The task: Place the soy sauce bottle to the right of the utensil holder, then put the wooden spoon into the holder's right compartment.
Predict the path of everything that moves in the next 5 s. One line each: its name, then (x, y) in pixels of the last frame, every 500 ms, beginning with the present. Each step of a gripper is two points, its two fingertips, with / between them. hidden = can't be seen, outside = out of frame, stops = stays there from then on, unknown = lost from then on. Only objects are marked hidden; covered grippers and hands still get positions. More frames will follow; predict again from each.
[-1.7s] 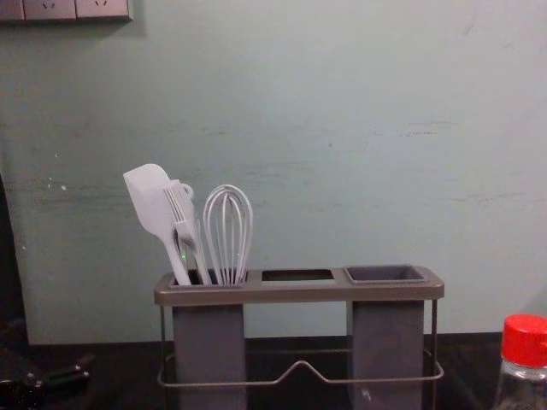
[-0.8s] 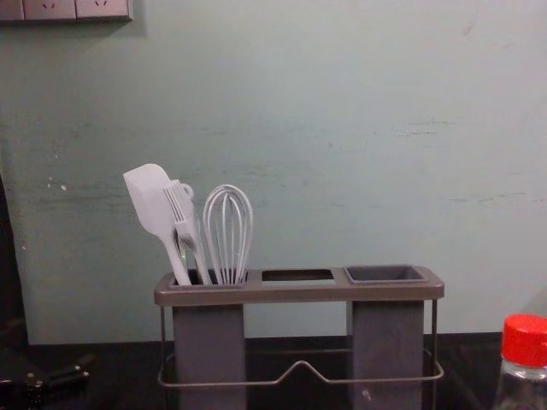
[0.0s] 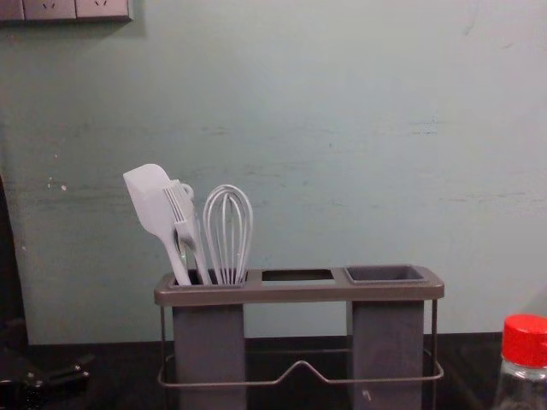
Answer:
soy sauce bottle with red cap: (522, 376) (522, 376) (522, 376) (522, 376) (522, 376) (522, 376) (522, 376) (524, 376) (523, 374) (526, 364) (536, 365)
robot's right gripper: (529, 365)/outside outside outside outside (515, 365)/outside (479, 359)/(538, 321) (471, 358)/(530, 321) (474, 355)/(526, 324) (487, 345)/(512, 330) (496, 322)/(521, 306) (524, 305)/outside

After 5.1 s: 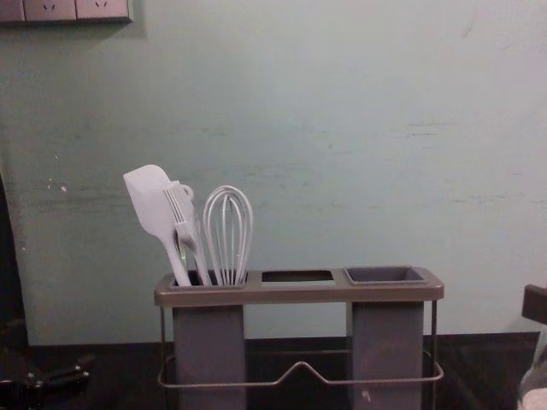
soy sauce bottle with red cap: (538, 366) (542, 380) (544, 386) (538, 359) (531, 332) (518, 324) (500, 325) (491, 330) (484, 337) (477, 343) (473, 347)
robot's right gripper: (531, 301)/outside outside outside (537, 250)/outside (514, 243)/(535, 231) (495, 238)/(515, 227) (476, 246)/(497, 235) (463, 252)/(484, 243) (456, 263)/(476, 256) (456, 266)/(477, 259) (457, 262)/(499, 248)

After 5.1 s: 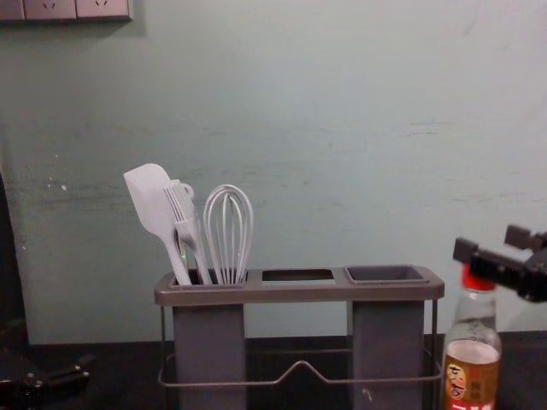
robot's right gripper: (460, 249)/(508, 233) (460, 235)/(521, 212) (412, 316)/(480, 281) outside/(451, 377) outside/(441, 391) outside/(442, 390) outside outside outside outside outside

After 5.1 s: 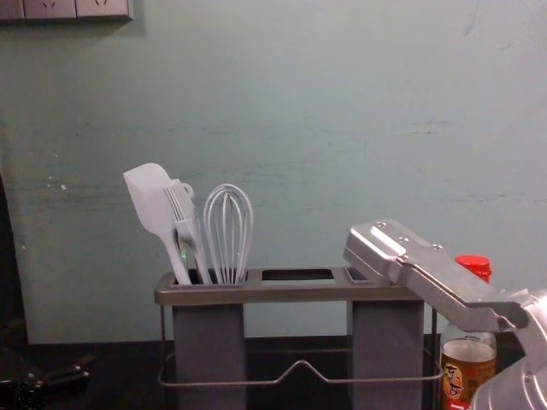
wooden spoon: hidden hidden hidden hidden hidden (378, 401) (415, 363) (465, 305) (515, 248) (515, 247) (513, 229)
robot's right gripper: outside outside outside outside outside outside (354, 368)/(420, 327) (406, 265)/(478, 228) (439, 220)/(515, 186) stops

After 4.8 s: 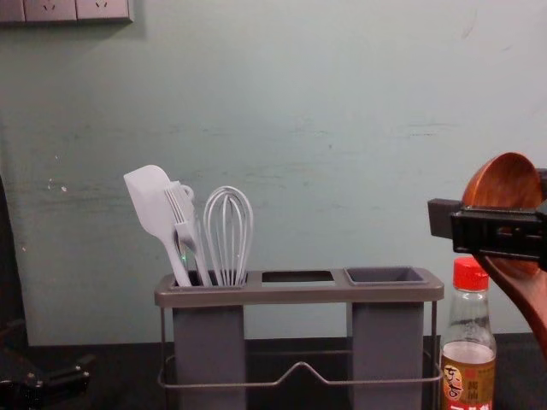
wooden spoon: (515, 246) (510, 202) (465, 168) (420, 137) (386, 127) (375, 148) (372, 182) (375, 215) (377, 244) (379, 261) (370, 267)
robot's right gripper: (438, 219)/(514, 185) (434, 170)/(506, 137) (386, 109)/(443, 80) (350, 70)/(403, 47) (330, 53)/(385, 36) (326, 75)/(381, 61) (325, 116)/(380, 101) (331, 149)/(387, 134) (333, 181)/(389, 166) (338, 201)/(393, 187) (333, 194)/(398, 179)

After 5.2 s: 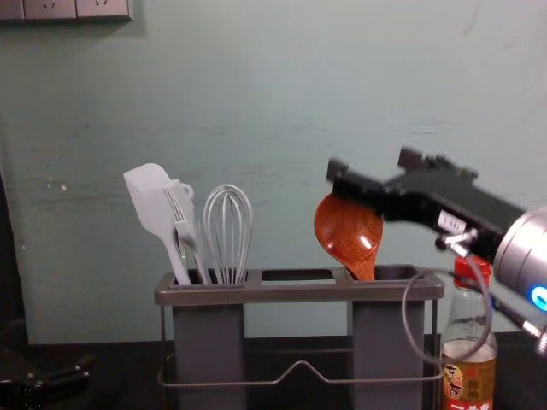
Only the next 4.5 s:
robot's right gripper: (334, 170)/(402, 156) (378, 80)/(455, 66) (511, 94)/outside outside outside (527, 372)/outside (526, 369)/outside stops

